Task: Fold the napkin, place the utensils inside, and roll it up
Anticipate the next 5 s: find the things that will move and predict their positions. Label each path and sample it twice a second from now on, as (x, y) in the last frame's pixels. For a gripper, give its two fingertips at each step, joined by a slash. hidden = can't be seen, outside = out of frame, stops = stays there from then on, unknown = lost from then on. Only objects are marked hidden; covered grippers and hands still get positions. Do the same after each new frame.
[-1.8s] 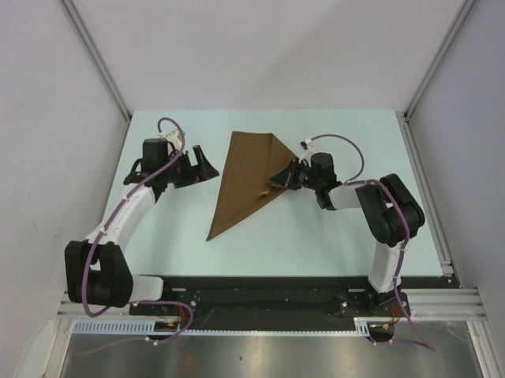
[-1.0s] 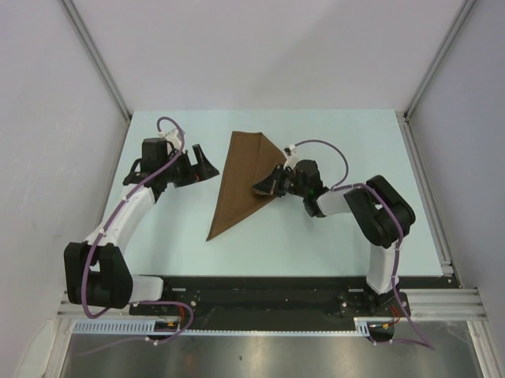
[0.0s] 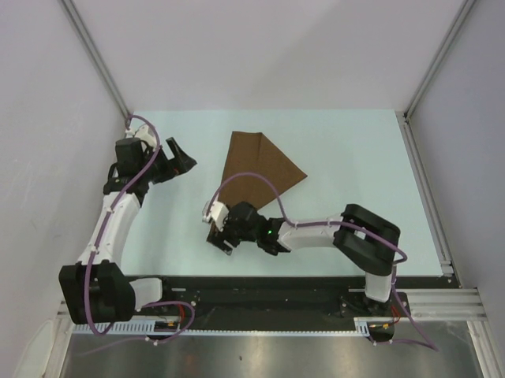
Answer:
brown napkin: (251, 176) (251, 176) (251, 176) (251, 176) (251, 176) (257, 172) stops
robot's left gripper: (174, 170)/(195, 162) (175, 170)/(195, 162) (176, 169)/(196, 161) (177, 169)/(197, 161) (177, 169)/(197, 161) (177, 169)/(197, 161) (178, 170)/(197, 161) (178, 170)/(198, 162) (180, 172)/(200, 163) (192, 175)/(211, 168) (202, 180)/(223, 174)
robot's right gripper: (214, 243)/(223, 224) (217, 240)/(223, 221) (213, 241)/(217, 223) (212, 237)/(215, 227) (211, 233)/(211, 233) (232, 188)/(232, 188) (273, 177)/(273, 177) (282, 175)/(282, 175) (286, 173)/(286, 173) (285, 177)/(298, 178) (288, 158)/(305, 158)

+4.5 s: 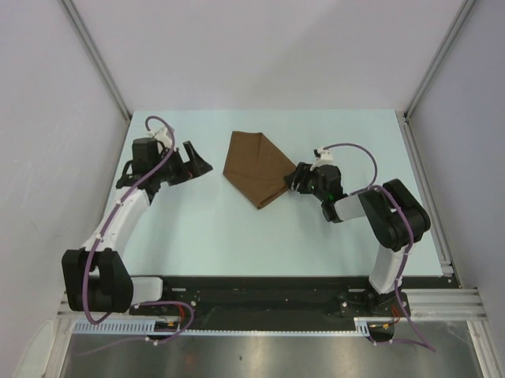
brown napkin: (260, 169) (260, 169) (260, 169) (263, 171) (265, 178) (266, 183) stops
robot's left gripper: (191, 175)/(211, 168) (201, 179)/(221, 173) (221, 185)/(240, 176) (220, 177)/(239, 169) (202, 169)/(222, 162) stops
robot's right gripper: (285, 177)/(297, 178) (287, 160)/(304, 160) (296, 161)/(308, 164) (297, 176)/(297, 176) (291, 203)/(292, 203) (267, 187)/(283, 179) (263, 219)/(274, 205) (266, 214)/(272, 205) (271, 208)/(271, 208) (272, 206)/(275, 202) (274, 204)/(274, 204)

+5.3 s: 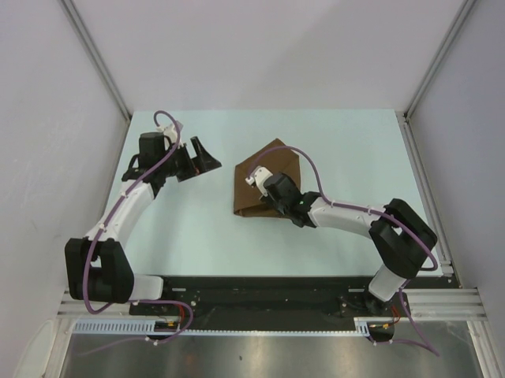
robot's left gripper: (201, 172)/(220, 164) (203, 172)/(220, 165) (215, 181)/(233, 174) (233, 200)/(250, 193) (233, 207)/(248, 200) (235, 208)/(250, 201) (243, 211)/(252, 206) (250, 212)/(250, 212) (252, 208)/(252, 208) (251, 211)/(251, 211) (248, 210)/(248, 210)
robot's right gripper: (280, 198)/(280, 198) (293, 207)/(293, 207) (288, 217)/(300, 207) (297, 199)/(315, 198) (292, 210)/(304, 215) (296, 213)/(298, 214) (297, 214)/(297, 214) (293, 209)/(301, 213) (257, 218)/(273, 202) (254, 230)/(266, 211) (263, 218)/(269, 207)

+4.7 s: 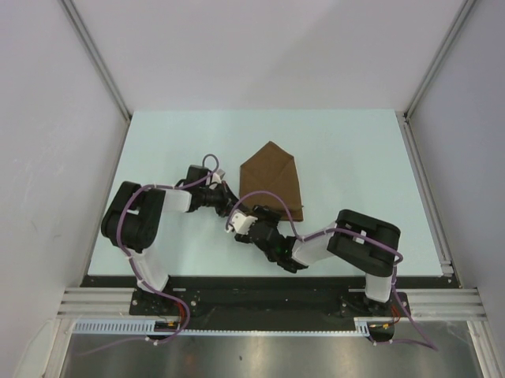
robot's left gripper: (250, 211)/(250, 211) (247, 211)/(247, 211) (240, 215)/(250, 202) (216, 210)/(231, 199) (219, 201)/(237, 198) (228, 198)/(245, 198) (247, 215)/(260, 217) (252, 207)/(265, 209) (250, 199)/(263, 200) (248, 197)/(260, 198) (247, 199)/(257, 199)
robot's right gripper: (254, 224)/(265, 206) (267, 217)/(271, 211) (263, 219)/(263, 219) (256, 215)/(256, 215) (258, 217)/(258, 217) (259, 216)/(259, 216) (260, 214)/(260, 214) (260, 213)/(260, 213) (260, 213)/(260, 213) (260, 209)/(265, 208) (271, 204)/(279, 201)

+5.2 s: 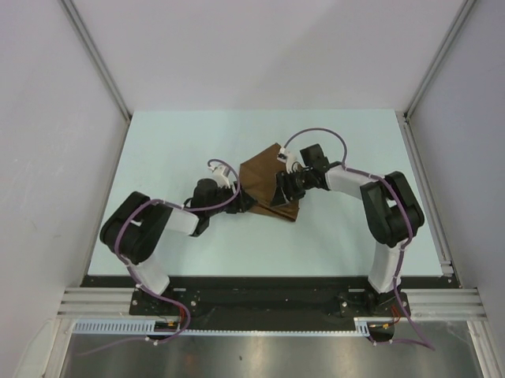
brown napkin: (269, 184) (269, 187) (270, 187) (270, 187) (268, 187) (266, 187) (265, 187) (264, 194) stops
robot's left gripper: (245, 200)/(256, 200) (233, 193)/(248, 191) (233, 205)/(248, 199) (241, 207)/(250, 202) (243, 208)/(243, 208) (242, 209)/(242, 209) (241, 209)/(241, 209) (227, 207)/(239, 197) (211, 204)/(226, 200) (241, 213)/(252, 213) (255, 208)/(262, 206)
robot's right gripper: (271, 205)/(279, 202) (262, 197)/(271, 192) (254, 214)/(262, 206) (253, 222)/(262, 213) (253, 226)/(264, 212) (256, 224)/(266, 209) (264, 217)/(265, 215) (258, 222)/(258, 222) stops

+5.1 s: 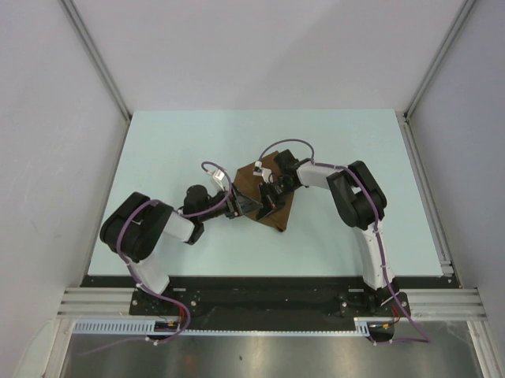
robot's left gripper: (255, 206)/(262, 204) (246, 202)/(257, 198) (245, 203)/(256, 200) (246, 203)/(256, 200) (246, 203)/(256, 200) (246, 203)/(256, 200) (246, 203)/(256, 199) (246, 203)/(257, 200) (236, 201)/(252, 200) (222, 204)/(239, 203) (226, 205)/(237, 204)
robot's right gripper: (259, 219)/(259, 219) (259, 219)/(259, 219) (256, 217)/(261, 217) (274, 214)/(281, 213) (274, 215)/(285, 208) (266, 219)/(276, 210) (269, 224)/(275, 219) (278, 219)/(278, 219) stops

